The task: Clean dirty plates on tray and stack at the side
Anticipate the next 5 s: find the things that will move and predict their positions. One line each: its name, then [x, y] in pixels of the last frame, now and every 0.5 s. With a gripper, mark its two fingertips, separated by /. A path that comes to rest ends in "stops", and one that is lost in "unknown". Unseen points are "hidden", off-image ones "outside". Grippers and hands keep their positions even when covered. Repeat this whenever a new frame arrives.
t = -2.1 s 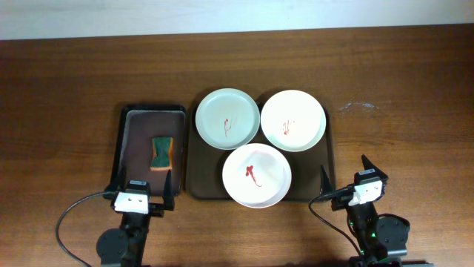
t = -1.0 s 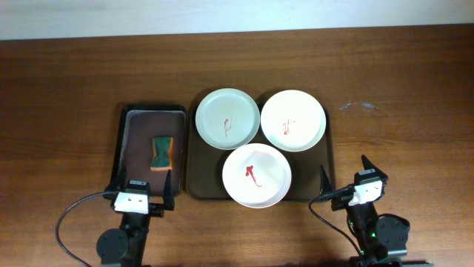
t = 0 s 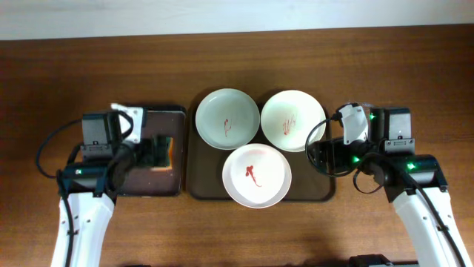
green and orange sponge: [162, 154] [162, 152] [162, 150] [161, 144] [160, 135] [153, 114] [152, 113] [164, 133] [208, 151] [251, 159] [235, 158]
robot's left gripper: [128, 141]/[167, 142] [156, 148]/[169, 148] [163, 157]/[164, 157] [162, 151]/[162, 151] [165, 162]/[165, 162] [148, 113]/[148, 113] [148, 110]/[148, 110] [162, 150]/[162, 150] [213, 141]/[213, 141] [270, 176]/[270, 176] [238, 168]/[238, 168]
robot's right gripper: [308, 149]/[340, 141] [305, 145]/[337, 138] [305, 145]/[337, 138] [293, 163]/[309, 161] [288, 170]/[293, 170] [286, 168]/[293, 167] [286, 168]/[293, 167] [289, 168]/[290, 168] stops

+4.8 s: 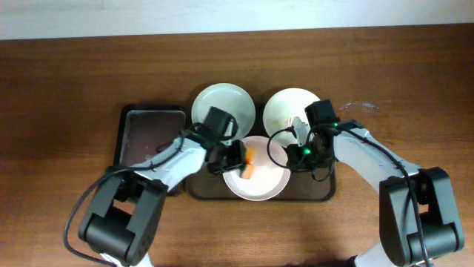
green and orange sponge: [247, 162] [217, 154] [201, 155] [185, 156] [170, 157] stops
pale pink plate: [256, 168] [256, 168] [256, 168] [255, 168] [255, 168] [262, 143] [270, 118] [294, 113] [329, 121] [364, 129] [365, 129]
robot's left gripper: [244, 165]/[244, 165] [217, 155]/[217, 155] [163, 149]/[163, 149] [164, 147]/[175, 148] [164, 161]/[182, 161] [159, 162]/[180, 163] [162, 162]/[177, 162] [165, 147]/[176, 148] [160, 150]/[180, 151] [160, 145]/[180, 145] [159, 145]/[180, 146]
robot's right gripper: [289, 167]/[289, 167] [285, 168]/[293, 167] [285, 167]/[294, 167] [282, 171]/[289, 170] [286, 169]/[286, 169] [302, 141]/[302, 141] [307, 114]/[307, 114] [329, 99]/[329, 99] [409, 122]/[409, 123] [377, 119]/[388, 129] [255, 101]/[271, 94]

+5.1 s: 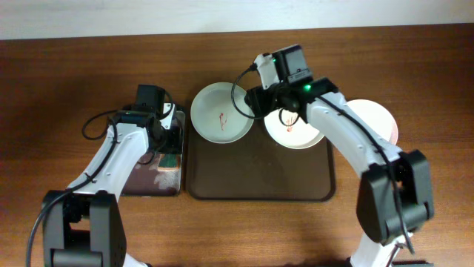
green and orange sponge: [169, 155] [169, 155] [169, 155] [169, 155] [169, 155] [170, 156] [158, 128] [156, 122] [156, 121] [156, 120] [169, 135]
pale blue-green plate: [222, 113] [223, 113] [238, 154] [238, 151] [241, 146] stops
robot's left gripper: [159, 145]/[180, 146] [159, 146]/[180, 147] [160, 147]/[179, 148] [160, 148]/[179, 149] [162, 148]/[179, 149] [173, 157]/[173, 157] [156, 132]/[156, 132] [147, 109]/[147, 109] [147, 109]/[147, 109] [149, 114]/[149, 114] [164, 147]/[164, 147]
robot's right gripper: [246, 101]/[262, 94] [252, 115]/[255, 115] [270, 150]/[270, 150] [264, 147]/[276, 148] [271, 149]/[271, 149] stops

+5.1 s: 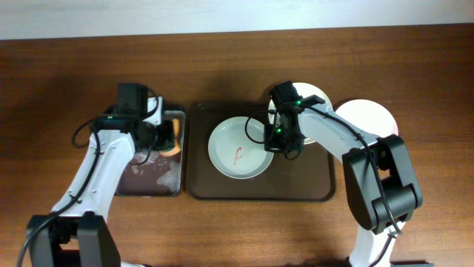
green and orange sponge: [171, 138] [215, 130] [201, 131] [184, 140] [168, 156] [169, 154] [168, 152] [165, 150] [167, 148] stops
pale blue-green plate: [241, 148] [241, 148] [241, 149] [241, 149] [241, 149] [246, 145] [263, 131] [265, 119] [274, 109] [352, 104] [368, 122]
robot's left gripper: [172, 139]/[172, 139] [248, 143]/[248, 143] [225, 149]/[225, 149] [165, 141]/[165, 141] [155, 148]/[172, 149] [158, 148]/[175, 149] [173, 161]/[173, 161] [151, 143]/[177, 144] [171, 142]/[171, 142] [160, 142]/[182, 141] [161, 143]/[183, 142]
robot's right gripper: [272, 150]/[272, 150] [272, 151]/[272, 151] [272, 152]/[272, 152] [272, 152]/[272, 152] [272, 152]/[272, 152] [272, 153]/[272, 153] [294, 124]/[294, 124] [293, 109]/[293, 109] [297, 102]/[297, 102] [380, 110]/[380, 110] [392, 130]/[402, 137]

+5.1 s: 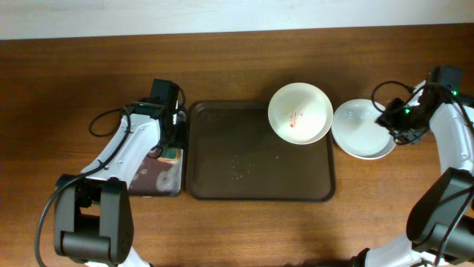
green and orange sponge: [169, 148] [169, 148] [169, 148] [169, 148] [169, 148] [169, 148] [168, 145] [163, 127] [155, 109] [153, 105] [153, 102]
cream plate: [301, 113] [301, 113] [278, 129] [248, 149] [248, 144] [251, 139] [251, 139] [252, 142] [253, 141] [252, 140] [249, 141]
robot's left gripper: [161, 143]/[183, 142] [160, 143]/[184, 142] [160, 143]/[184, 142] [160, 143]/[184, 142] [160, 144]/[184, 143] [164, 142]/[181, 141] [173, 146]/[173, 146] [164, 130]/[164, 130] [153, 110]/[153, 110] [152, 106]/[152, 106] [152, 106]/[152, 106]
robot's right gripper: [373, 120]/[385, 130] [312, 134]/[323, 137] [289, 153]/[289, 153] [272, 129]/[284, 127] [284, 144]/[284, 144] [279, 152]/[279, 152] [279, 153]/[279, 153] [281, 154]/[282, 154] [285, 144]/[285, 144] [275, 149]/[278, 149] [277, 145]/[278, 145]

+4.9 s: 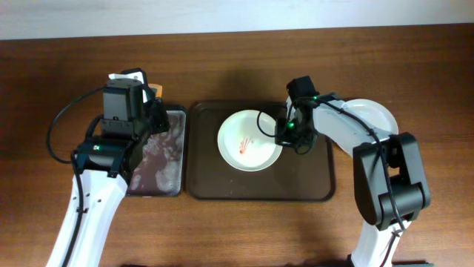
green and orange sponge: [153, 102] [153, 103] [166, 139] [166, 140] [195, 150] [248, 147] [220, 148] [170, 140] [166, 149] [171, 151] hidden
cream plate: [250, 140] [247, 142] [247, 142] [247, 142] [245, 145] [241, 149] [239, 151] [247, 146] [286, 119] [293, 111] [293, 111]
robot's left gripper: [152, 106]/[152, 106] [152, 107]/[152, 107] [163, 136]/[163, 136] [163, 137]/[163, 137] [194, 129]/[194, 129] [251, 146]/[251, 146] [219, 147]/[219, 147] [169, 136]/[169, 136] [165, 150]/[165, 150] [158, 161]/[173, 162] [155, 153]/[175, 155]
robot's right gripper: [280, 144]/[280, 144] [277, 145]/[277, 145] [277, 146]/[277, 146] [277, 146]/[277, 146] [273, 149]/[273, 149] [270, 150]/[271, 150] [270, 151]/[270, 151] [280, 143]/[280, 143] [328, 112]/[328, 112] [320, 104]/[320, 104] [320, 104]/[320, 104]

